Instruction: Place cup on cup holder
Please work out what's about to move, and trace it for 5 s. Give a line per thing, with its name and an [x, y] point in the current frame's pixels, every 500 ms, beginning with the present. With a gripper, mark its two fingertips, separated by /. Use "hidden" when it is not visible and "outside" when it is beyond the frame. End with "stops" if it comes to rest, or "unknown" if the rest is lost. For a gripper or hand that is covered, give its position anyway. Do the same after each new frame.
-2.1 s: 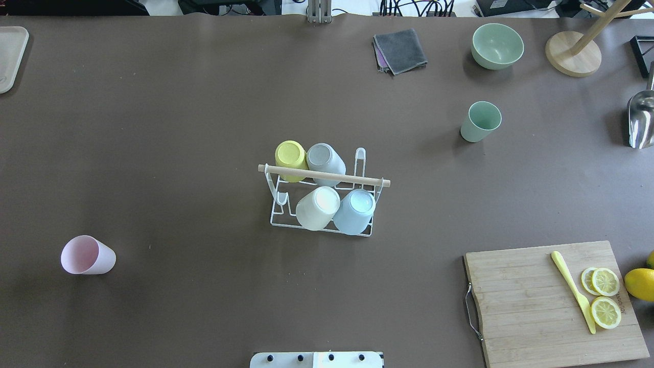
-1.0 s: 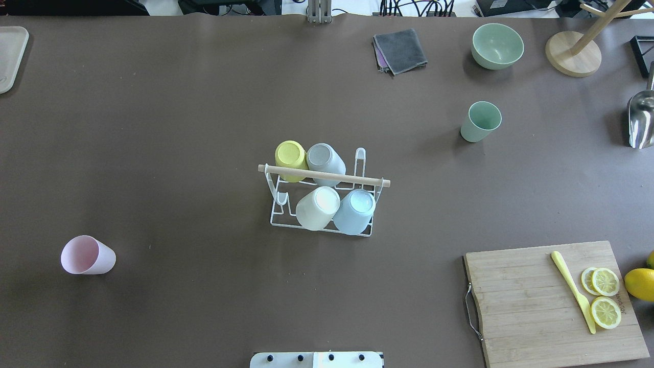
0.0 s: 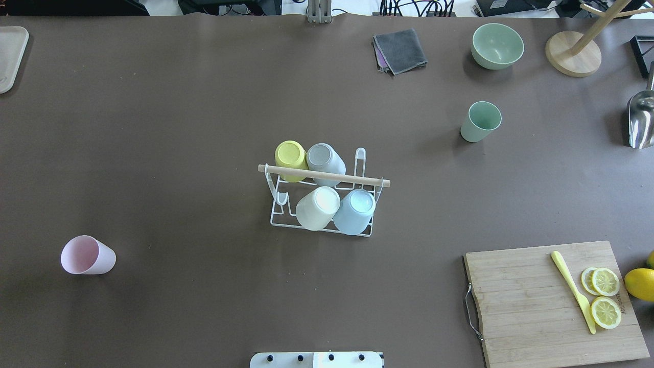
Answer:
robot's left gripper: outside outside outside outside outside outside outside outside [8, 123]/[51, 134] [76, 155]/[112, 167] [74, 172]/[106, 187]
robot's right gripper: outside outside outside outside outside outside outside [573, 130]/[619, 132] [520, 144]/[560, 135] [499, 115]/[536, 103] [471, 88]/[506, 75]

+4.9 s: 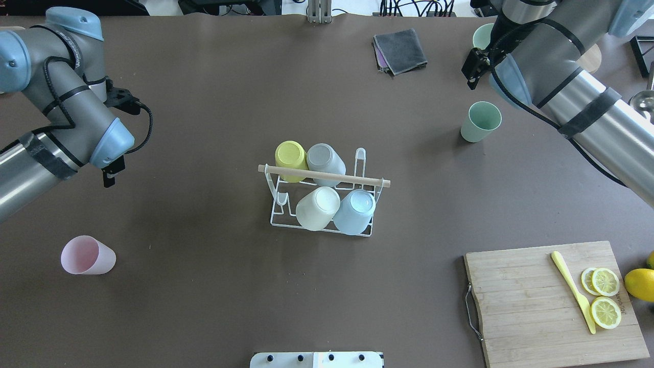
mint green cup: [480, 121] [480, 121] [480, 121] [480, 121] [480, 121] [480, 121] [480, 121] hidden hidden [484, 102] [477, 76]
robot's left gripper: [75, 170]/[107, 185] [72, 179]/[106, 193] [81, 194]/[114, 211] [75, 202]/[107, 223] [77, 208]/[108, 229] [81, 214]/[112, 234] [82, 228]/[113, 248] [76, 238]/[107, 258] [73, 244]/[104, 265] [73, 249]/[98, 266] [70, 245]/[93, 260]
robot's right gripper: [472, 88]/[508, 76] [467, 90]/[500, 77] [457, 98]/[488, 85] [448, 108]/[479, 98] [444, 120]/[473, 109] [453, 123]/[480, 109] [460, 135]/[486, 120] [464, 144]/[490, 129] [468, 142]/[488, 129] [481, 118]/[500, 106] [470, 92]/[488, 81]

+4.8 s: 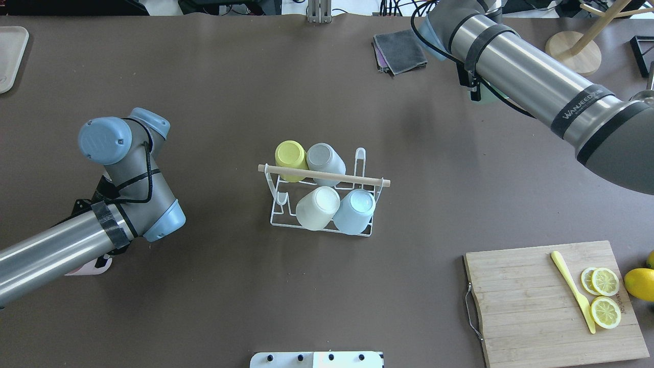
pink cup: [87, 257] [90, 235] [115, 208] [145, 181] [176, 152] [175, 163] [180, 179] [212, 188] [246, 191] [264, 188] [267, 181]
mint green cup: [482, 85] [471, 66] [463, 53] [454, 41] [433, 44] [421, 42] [405, 51] [378, 86] [363, 122] [363, 131] [365, 126]
robot's left gripper: [73, 250]/[95, 266] [74, 228]/[95, 243] [122, 192]/[140, 207] [140, 166]/[157, 183] [165, 142]/[181, 161] [199, 147]/[216, 171] [167, 159]/[188, 187] [204, 179]/[231, 200] [238, 181]/[265, 200] [255, 180]/[283, 198] [256, 172]/[285, 190]
robot's right gripper: [477, 102]/[496, 91] [458, 81]/[477, 70] [446, 67]/[464, 54] [436, 48]/[453, 34] [416, 52]/[433, 36] [405, 42]/[422, 27] [385, 52]/[401, 36] [359, 90]/[372, 72] [344, 126]/[353, 105] [345, 146]/[351, 123] [350, 132]/[357, 110]

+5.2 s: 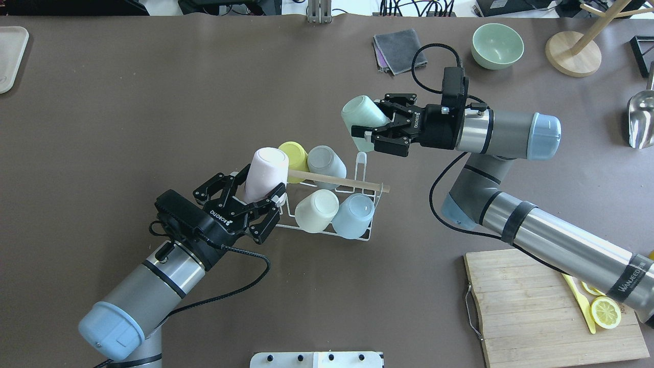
pink cup: [266, 177] [271, 174] [274, 176] [275, 183] [276, 190] [277, 197] stops
mint green cup: [366, 123] [359, 130] [356, 139] [358, 148] [360, 157] [362, 166] stops
robot's left gripper: [255, 168]/[284, 186] [260, 165]/[288, 182] [262, 167]/[290, 184] [263, 171]/[290, 187] [257, 172]/[291, 194] [253, 171]/[289, 194] [218, 176]/[253, 205] [143, 154]/[176, 177] [8, 142]/[50, 146] outside outside
robot's right gripper: [349, 129]/[356, 107] [342, 137]/[350, 115] [340, 145]/[347, 123] [343, 151]/[350, 128] [355, 151]/[364, 121] [375, 109]/[387, 81] [394, 51]/[416, 31] [413, 28]/[445, 16] [471, 69]/[508, 61] [520, 100]/[563, 94] [614, 136]/outside

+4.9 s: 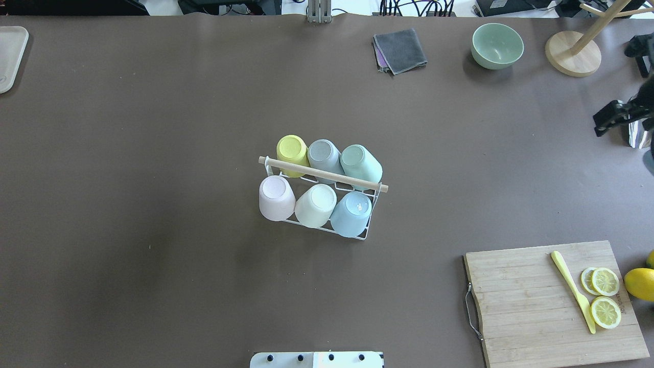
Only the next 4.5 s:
robot's right gripper: [596, 132]/[641, 126] outside outside outside outside stops

